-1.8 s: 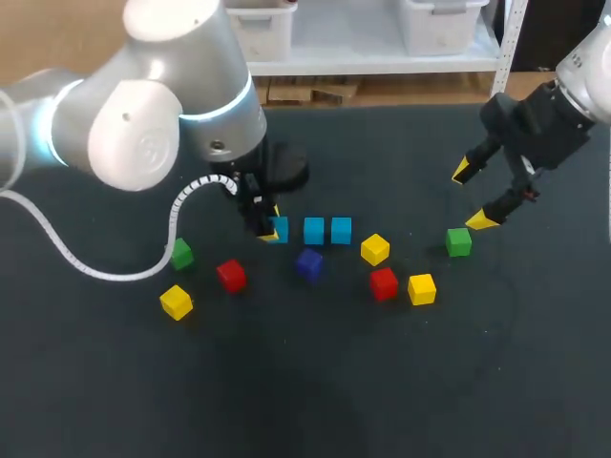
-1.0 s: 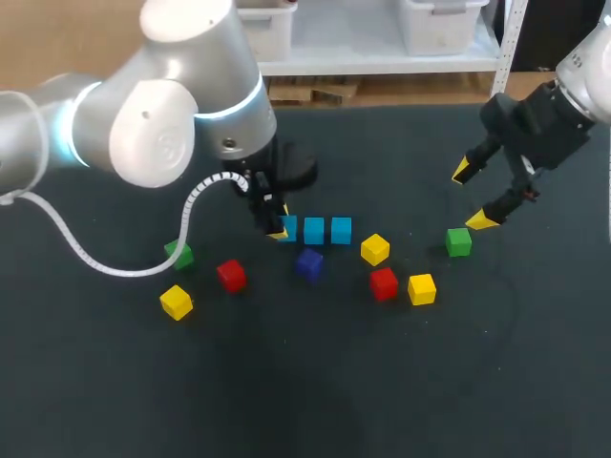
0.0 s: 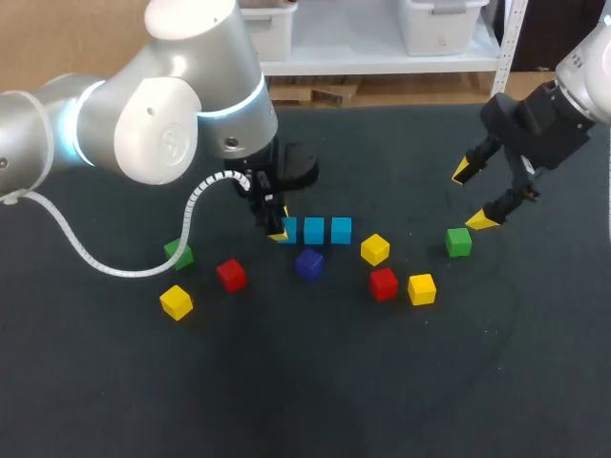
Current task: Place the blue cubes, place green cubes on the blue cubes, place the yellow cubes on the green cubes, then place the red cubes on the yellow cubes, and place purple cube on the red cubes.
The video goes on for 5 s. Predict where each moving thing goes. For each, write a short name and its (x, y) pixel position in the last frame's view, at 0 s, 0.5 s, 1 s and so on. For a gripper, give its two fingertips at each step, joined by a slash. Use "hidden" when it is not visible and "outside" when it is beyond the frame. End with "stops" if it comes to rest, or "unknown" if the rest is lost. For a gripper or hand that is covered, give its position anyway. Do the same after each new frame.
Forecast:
green cube: (179, 254) (179, 254) (179, 254) (179, 254) (179, 254) (179, 253) (179, 253) (190, 239) (219, 221) (258, 213) (287, 211)
robot's left gripper: (283, 221)/(282, 235) (282, 220)/(281, 237) (273, 193)/(272, 235) (217, 198)/(230, 241) (166, 228)/(191, 265) (157, 237)/(183, 273) (163, 238)/(182, 268) (176, 243)/(183, 256) (212, 210)/(215, 225) (254, 206)/(254, 221) (290, 204)/(288, 219)

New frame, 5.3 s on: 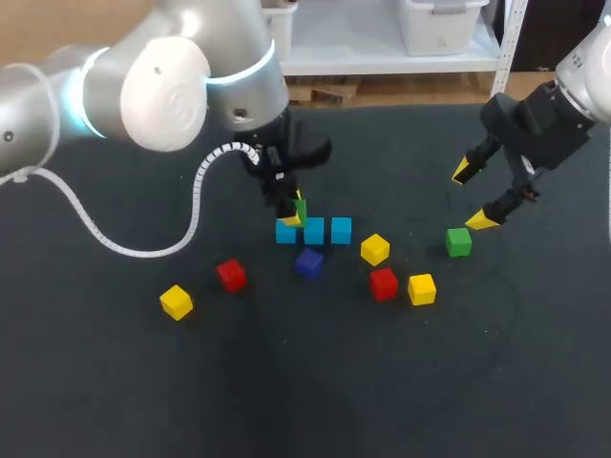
robot's left gripper: (296, 206)/(294, 220) (296, 208)/(295, 222) (296, 209)/(295, 222) (298, 205)/(295, 226) (287, 182)/(284, 222) (236, 192)/(238, 233) (199, 203)/(202, 245) stops
robot's right gripper: (471, 224)/(458, 182) (471, 224)/(458, 182) (471, 224)/(458, 182) (471, 224)/(458, 182) (471, 224)/(458, 182) (471, 224)/(458, 182) (471, 224)/(458, 182) (472, 224)/(460, 181) (486, 247)/(472, 202) (479, 257)/(463, 214) (469, 249)/(459, 222)

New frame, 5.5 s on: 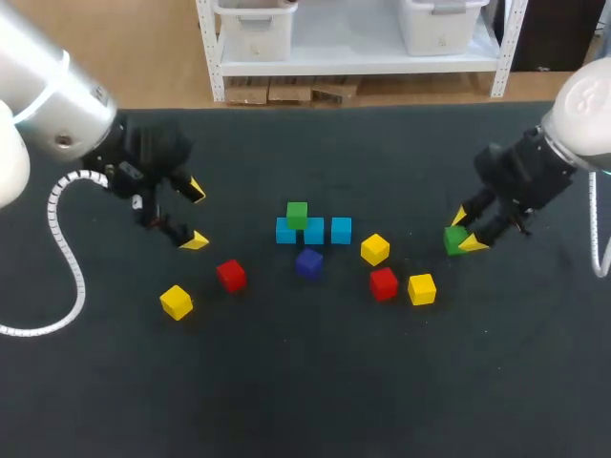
green cube: (457, 240) (434, 225) (408, 212) (369, 211) (330, 209) (328, 212) (330, 214) stops
robot's right gripper: (463, 247)/(456, 229) (454, 229)/(451, 215) (410, 219)/(408, 204) (359, 209)/(358, 194) (335, 216)/(335, 203) (332, 220)/(333, 206) (334, 222)/(335, 208) stops

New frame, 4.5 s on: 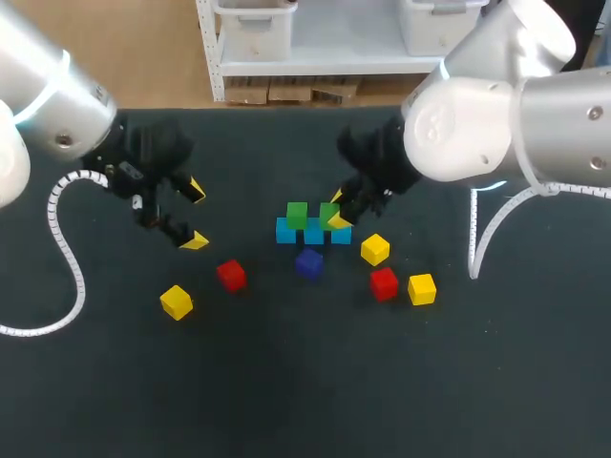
robot's right gripper: (334, 224)/(335, 210) (333, 226)/(335, 207) (335, 227)/(337, 189) (369, 219)/(371, 177) (391, 235)/(392, 191) (414, 239)/(410, 195) (431, 251)/(411, 205) (426, 249)/(392, 210) (407, 255)/(371, 218) (393, 256)/(366, 229) (381, 253)/(367, 240)

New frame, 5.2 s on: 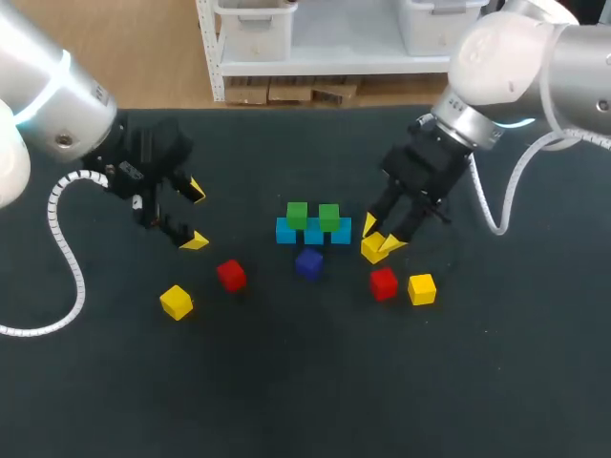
yellow cube: (375, 248) (384, 210) (369, 188) (343, 186) (322, 191) (316, 196) (316, 200) stops
robot's right gripper: (380, 250)/(368, 238) (386, 215)/(377, 202) (376, 183)/(374, 169) (335, 189)/(335, 174) (320, 193)/(322, 179) (314, 198)/(315, 184) (315, 203)/(316, 188) stops

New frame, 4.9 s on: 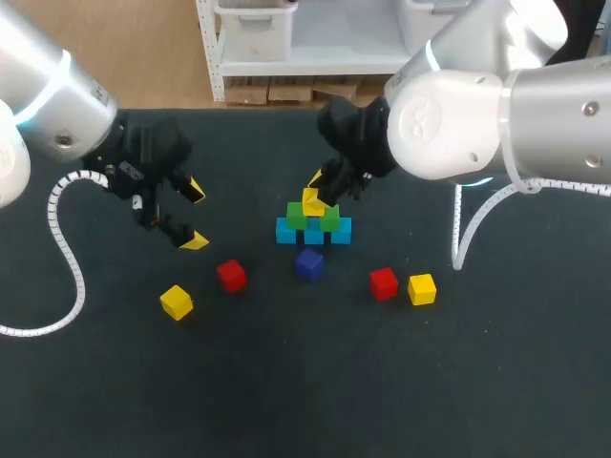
robot's right gripper: (312, 204)/(315, 190) (311, 203)/(313, 190) (311, 203)/(313, 190) (311, 209)/(314, 184) (313, 206)/(319, 166) (360, 205)/(359, 164) (403, 236)/(394, 191) (433, 282)/(420, 234) (443, 311)/(428, 261) (436, 302)/(428, 278) (428, 296)/(420, 273)

